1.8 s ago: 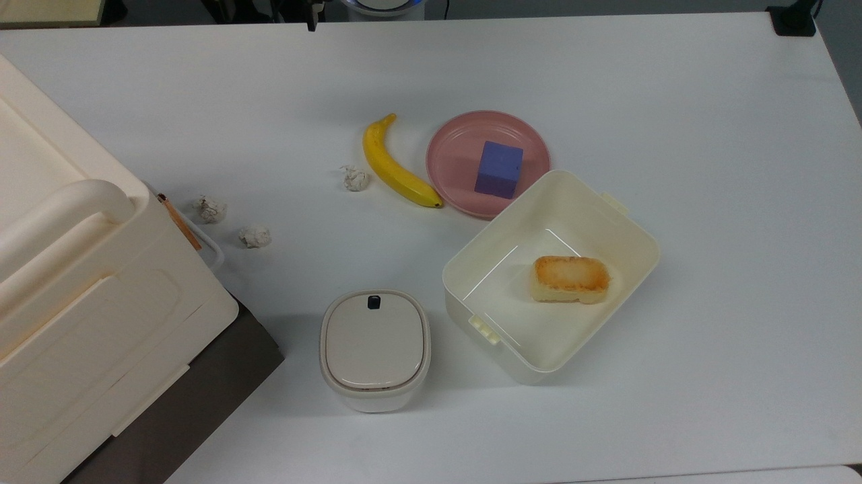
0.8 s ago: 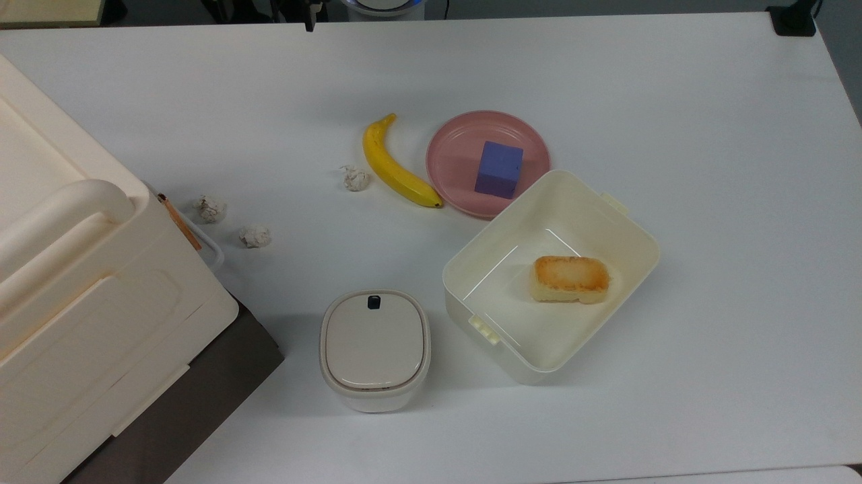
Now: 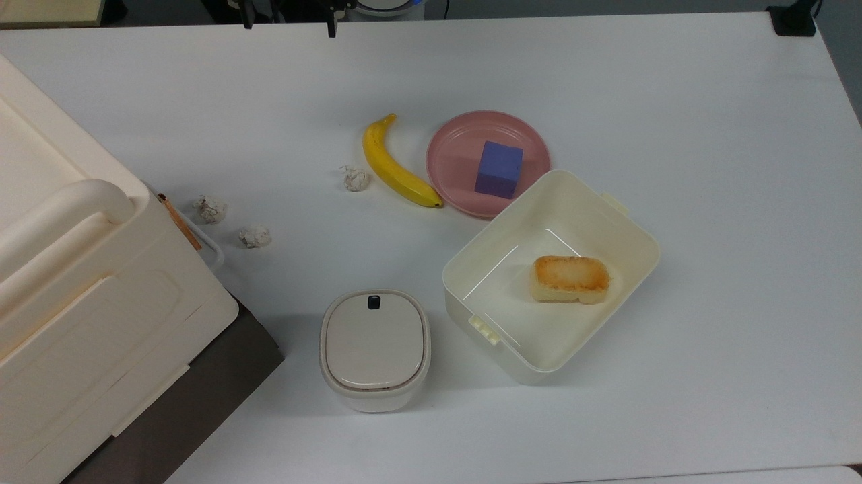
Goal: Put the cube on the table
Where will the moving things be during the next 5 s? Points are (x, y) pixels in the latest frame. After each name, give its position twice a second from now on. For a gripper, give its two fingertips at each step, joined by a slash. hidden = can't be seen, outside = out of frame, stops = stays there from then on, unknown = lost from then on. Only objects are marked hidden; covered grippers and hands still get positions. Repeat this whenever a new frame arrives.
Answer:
gripper: (253, 25)/(328, 34) (284, 45)/(357, 46) (344, 52)/(409, 63) (394, 85)/(455, 93) (417, 109)/(476, 116) (455, 132)/(511, 146) (466, 150)/(520, 165) (472, 153)/(525, 167) (477, 156)/(527, 169) (489, 166)/(510, 172) (484, 167)/(505, 173)

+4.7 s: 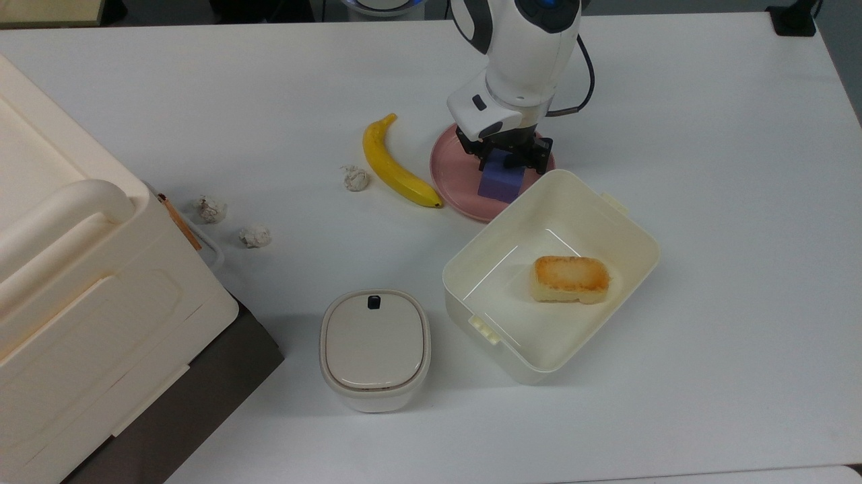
blue cube: (502, 175) (497, 177) (500, 180) (502, 180) (502, 180) (502, 180) (502, 180) (502, 180) (498, 183) (492, 188) (469, 193)
gripper: (486, 166)/(507, 172) (481, 165)/(502, 171) (483, 166)/(498, 170) (481, 167)/(484, 168) (471, 158)/(492, 166) (475, 144)/(529, 168) (492, 147)/(544, 171) (488, 160)/(538, 183) (487, 173)/(519, 188) (485, 176)/(516, 191) (458, 183)/(490, 200)

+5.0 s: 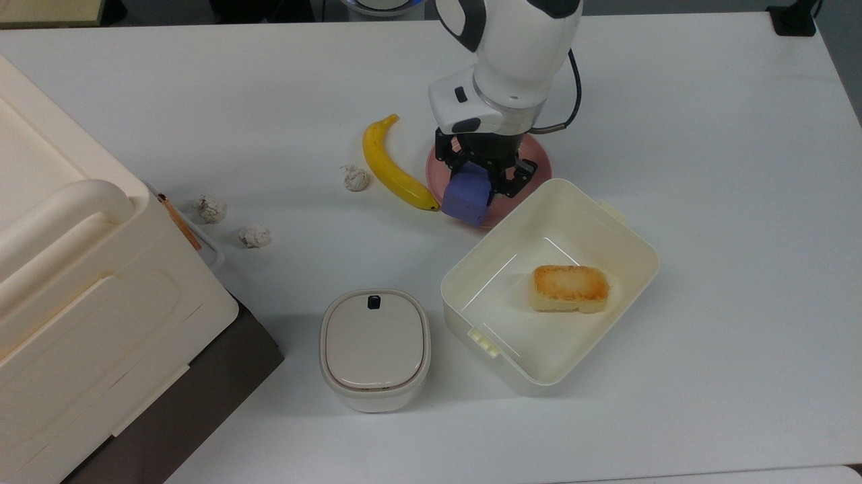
blue cube: (467, 194) (386, 204) (341, 218) (340, 231) stops
gripper: (457, 182)/(488, 200) (377, 188)/(404, 212) (323, 183)/(352, 217) (319, 173)/(355, 216) (312, 150)/(348, 195) (281, 90)/(335, 127) (230, 27)/(296, 54) outside outside outside outside/(281, 12)

